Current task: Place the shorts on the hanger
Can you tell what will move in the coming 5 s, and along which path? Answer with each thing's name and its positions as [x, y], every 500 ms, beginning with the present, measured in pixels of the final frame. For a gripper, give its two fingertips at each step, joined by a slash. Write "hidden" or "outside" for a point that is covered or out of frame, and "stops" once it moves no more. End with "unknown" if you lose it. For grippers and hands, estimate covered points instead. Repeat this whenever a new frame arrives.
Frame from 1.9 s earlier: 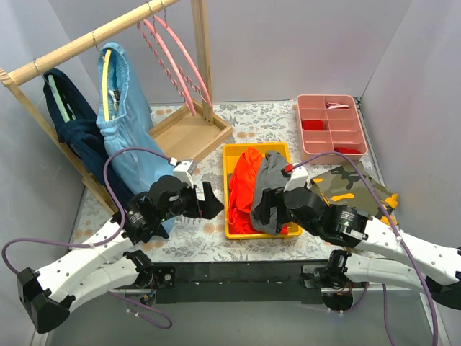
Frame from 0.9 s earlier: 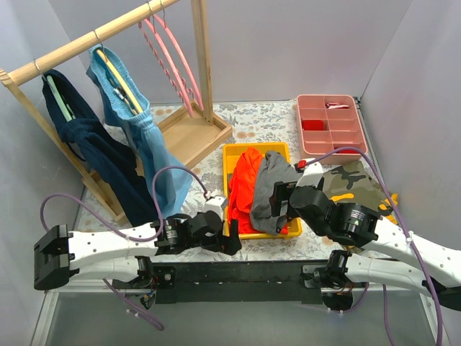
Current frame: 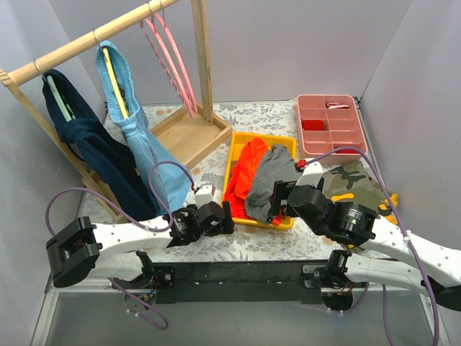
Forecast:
yellow plastic bin: [260, 180] [262, 177] [263, 174] [263, 164] [264, 147] [264, 146] [264, 144] [266, 139] stops
gray shorts: [272, 183] [273, 181] [273, 178] [276, 166] [279, 146] [279, 144] [278, 143] [276, 139] [275, 137] [274, 137] [280, 111]
orange-red garment: [249, 181] [251, 177] [253, 173] [254, 163] [258, 145] [258, 144] [258, 142] [259, 137] stops
robot's left gripper: [208, 224]/[232, 222] [214, 218]/[238, 218] [222, 214]/[246, 217] [224, 209]/[248, 212] [228, 191]/[252, 191] [234, 177]/[257, 176] [224, 192]/[247, 192] [224, 188]/[246, 186] [218, 177]/[241, 173] [216, 180]/[240, 180] [209, 181]/[233, 183]
robot's right gripper: [271, 198]/[298, 195] [272, 216]/[297, 214] [273, 235]/[297, 234] [279, 211]/[303, 214] [281, 191]/[305, 194] [271, 180]/[294, 184] [265, 182]/[287, 185] [270, 166]/[294, 170] [274, 166]/[298, 169] [278, 135]/[300, 142] [283, 117]/[283, 117]

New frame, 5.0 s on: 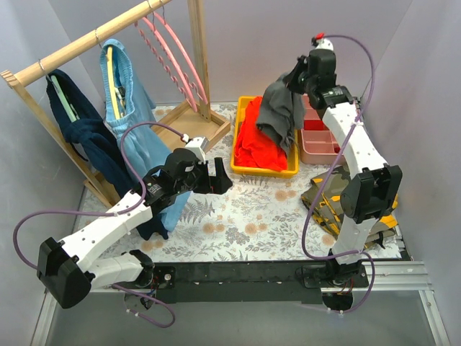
gray shorts: [280, 112] [287, 86] [284, 86] [279, 147] [260, 193] [260, 193] [260, 193] [262, 193] [266, 167] [250, 153] [256, 187]
robot's left gripper: [208, 181]/[232, 183] [209, 181]/[233, 183] [212, 179]/[235, 182] [208, 171]/[231, 177] [207, 198]/[229, 202] [214, 201]/[232, 202] [224, 189]/[235, 190] [231, 181]/[233, 181] [214, 127]/[216, 127] [205, 120]/[208, 121] [219, 187]/[227, 188]
robot's right gripper: [287, 79]/[287, 79] [289, 43]/[289, 43] [295, 31]/[295, 31] [295, 75]/[295, 75] [245, 175]/[262, 172] [277, 220]/[289, 220] [284, 226]/[296, 228] [289, 237]/[292, 237] [306, 153]/[306, 153] [318, 110]/[318, 110] [298, 185]/[298, 185]

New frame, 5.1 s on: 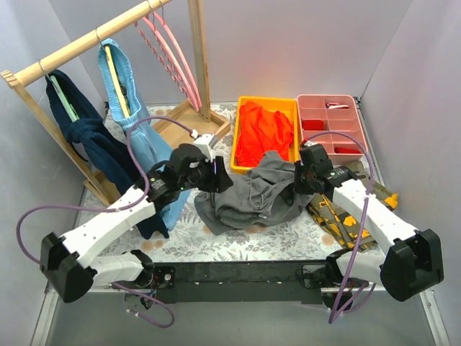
pink hanger: [166, 59] [166, 59] [166, 59] [166, 58] [168, 55] [169, 50] [171, 49] [171, 49] [171, 49] [169, 49] [175, 46]
robot's left gripper: [221, 180]/[232, 182] [184, 62]/[207, 62] [159, 65]/[180, 58] [159, 66]/[173, 60] [166, 64]/[178, 58] [175, 62]/[185, 56] [176, 61]/[185, 55] [177, 51]/[185, 43] [181, 48]/[188, 41] [187, 51]/[189, 49] [193, 53]/[194, 51]
robot's right gripper: [293, 188]/[296, 188] [281, 178]/[295, 179] [277, 177]/[292, 178] stops

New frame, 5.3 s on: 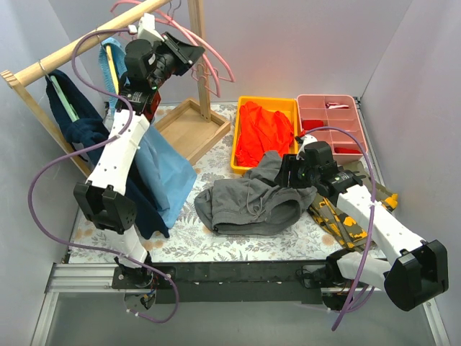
pink hanger: [179, 45] [185, 51] [187, 57] [186, 70] [210, 112] [237, 161] [244, 188] [251, 187] [247, 182] [249, 175] [252, 178]
robot's left gripper: [202, 50]/[204, 49] [218, 60]/[220, 58] [208, 69]/[209, 68] [206, 90]/[207, 90] [237, 143]/[239, 143] [248, 205]/[250, 205] [250, 212]/[251, 213] [256, 212]/[257, 213] [257, 213]/[258, 213] [245, 178]/[259, 186] [236, 171]/[258, 186]
robot's right gripper: [275, 179]/[289, 179] [275, 179]/[289, 179] [276, 179]/[290, 178] [277, 177]/[293, 176] [280, 168]/[295, 161] [280, 165]/[291, 154] [270, 162]/[278, 158] [265, 162]/[268, 161] [265, 162]/[265, 162] [278, 148]/[278, 148] [282, 147]/[282, 147]

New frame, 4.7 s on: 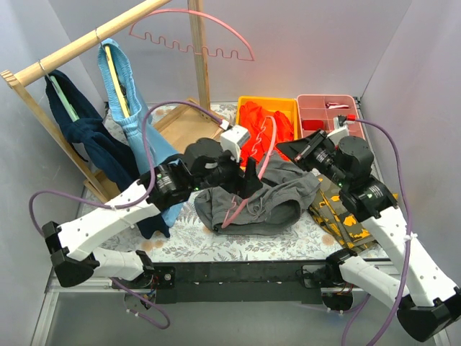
gray shorts: [256, 200] [256, 200] [256, 200] [256, 200] [256, 200] [256, 199] [257, 198] [257, 197] [258, 191] [258, 187] [258, 183]
pink hanger: [253, 173] [251, 181] [246, 181] [235, 181] [223, 195] [215, 211] [221, 221] [234, 216] [235, 194] stops
robot's left gripper: [244, 174]/[262, 185] [237, 168]/[259, 184] [247, 179]/[253, 185] [240, 184]/[243, 186] [221, 194]/[224, 197] [210, 215]/[212, 218] [216, 225]/[217, 229] [231, 220]/[233, 223] [231, 201]/[233, 204] [229, 198]/[231, 202] [235, 206]/[237, 208]
robot's right gripper: [278, 145]/[278, 145] [282, 145]/[282, 145] [278, 149]/[278, 149] [271, 140]/[283, 151] [289, 175]/[300, 176] [294, 198]/[303, 198] [294, 205]/[304, 207] [298, 189]/[298, 189] [289, 160]/[289, 160] [269, 136]/[269, 136] [275, 140]/[275, 140]

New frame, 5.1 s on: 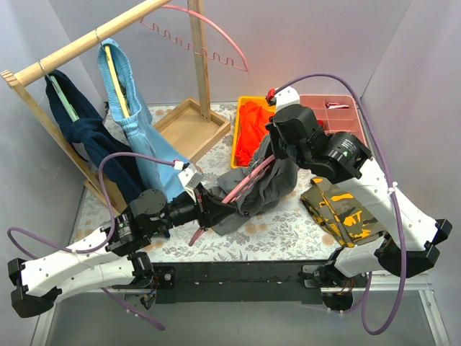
gray shorts: [258, 183] [255, 185] [257, 179] [254, 170] [255, 167] [259, 159] [262, 158] [265, 159] [265, 162] [259, 168] [239, 192]
pink hanger: [238, 192] [236, 191] [242, 180] [238, 167] [241, 162] [246, 153] [254, 153] [261, 152] [261, 148] [256, 144] [231, 170]
robot's left gripper: [236, 206]/[238, 209] [236, 201]/[238, 204] [233, 193]/[235, 195] [233, 185]/[235, 188] [235, 181]/[237, 183] [239, 172]/[241, 174] [253, 173]/[255, 174] [261, 174]/[263, 176] [252, 166]/[255, 168] [249, 164]/[251, 166] [228, 178]/[231, 179]
robot's right gripper: [274, 140]/[274, 140] [258, 147]/[260, 147] [273, 166]/[290, 162] [262, 184]/[277, 181] [254, 186]/[265, 184] [252, 195]/[252, 195] [243, 217]/[243, 217] [244, 220]/[244, 220] [260, 197]/[260, 197] [250, 181]/[256, 179] [259, 171]/[277, 167]

